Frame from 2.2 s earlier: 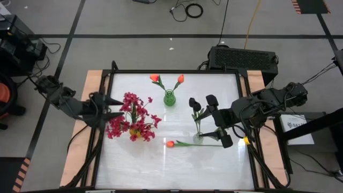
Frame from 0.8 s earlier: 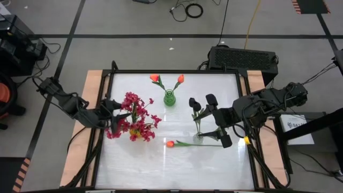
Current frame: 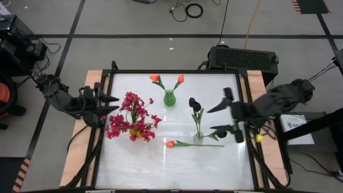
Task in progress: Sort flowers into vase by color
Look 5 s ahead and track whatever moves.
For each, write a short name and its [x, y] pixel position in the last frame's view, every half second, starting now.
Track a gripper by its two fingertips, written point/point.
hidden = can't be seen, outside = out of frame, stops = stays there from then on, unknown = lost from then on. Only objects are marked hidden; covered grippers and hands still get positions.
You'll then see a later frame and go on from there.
orange tulip: [190, 144] [190, 144] [190, 144] [190, 144] [190, 144] [190, 144] [189, 145] [190, 145] [187, 154] [182, 165] [186, 167]
robot's left gripper: [121, 100]/[121, 107] [133, 111]/[133, 119] [143, 119]/[145, 126] [142, 125]/[143, 133] [143, 133]/[143, 142] [145, 136]/[145, 145] [147, 136]/[147, 145] [149, 133]/[149, 141] [149, 132]/[149, 141] stops
robot's right gripper: [209, 128]/[206, 114] [229, 129]/[227, 115] [237, 152]/[235, 139] [233, 172]/[234, 160] [215, 164]/[215, 156] [211, 153]/[212, 145] [212, 148]/[212, 144] [212, 148]/[212, 148] [210, 158]/[210, 158] [206, 165]/[206, 165] [210, 171]/[210, 171]

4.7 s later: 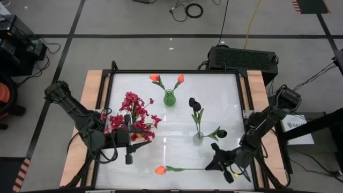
orange tulip: [181, 169] [193, 165] [197, 151] [186, 142] [173, 139] [160, 133] [150, 118] [140, 102] [143, 81] [163, 58] [168, 58]
robot's left gripper: [151, 133]/[152, 141] [152, 134]/[152, 142] [163, 136]/[164, 146] [176, 131]/[176, 150] [180, 133]/[179, 150] [179, 132]/[179, 149] [178, 136]/[178, 141] [170, 131]/[170, 132] [159, 75]/[159, 75] [170, 66]/[170, 66] [170, 64]/[170, 64]
robot's right gripper: [206, 169]/[206, 169] [215, 166]/[215, 166] [220, 155]/[220, 155] [207, 147]/[207, 147] [195, 142]/[195, 142] [193, 140]/[193, 140] [193, 138]/[193, 138] [193, 140]/[195, 136] [197, 144]/[202, 133] [205, 141]/[210, 131] [210, 140]/[215, 129]

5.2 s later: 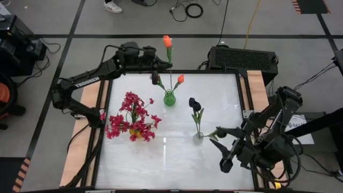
orange tulip: [169, 58] [171, 60] [172, 62] [174, 64] [174, 67] [175, 76] [176, 81] stops
robot's left gripper: [171, 65]/[171, 65] [172, 67]/[172, 67] [172, 70]/[172, 70] [174, 72]/[174, 72] [174, 72]/[174, 74] [171, 71]/[173, 75] [155, 60]/[156, 65] [140, 70]/[140, 71] [133, 79]/[133, 80] [134, 88]/[134, 88] [128, 81]/[128, 81]
robot's right gripper: [210, 138]/[216, 128] [210, 138]/[216, 128] [210, 138]/[216, 128] [210, 139]/[216, 128] [210, 139]/[216, 128] [210, 139]/[216, 128] [216, 123]/[222, 113] [234, 92]/[234, 90] [227, 99]/[227, 99] [224, 106]/[224, 106] [222, 109]/[222, 109]

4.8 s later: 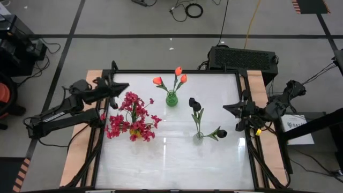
robot's left gripper: [130, 85]/[130, 85] [129, 83]/[129, 83] [132, 91]/[132, 91] [133, 99]/[133, 99] [134, 108]/[134, 108] [135, 111]/[135, 111] [135, 114]/[135, 114] stops
robot's right gripper: [223, 107]/[223, 107] [220, 112]/[220, 112] [220, 114]/[220, 114] [218, 118]/[218, 118] [215, 125]/[215, 125] [215, 126]/[215, 126] [215, 127]/[215, 127] [215, 127]/[215, 127] [215, 124]/[215, 124] [217, 122]/[217, 122] [215, 118]/[215, 118]

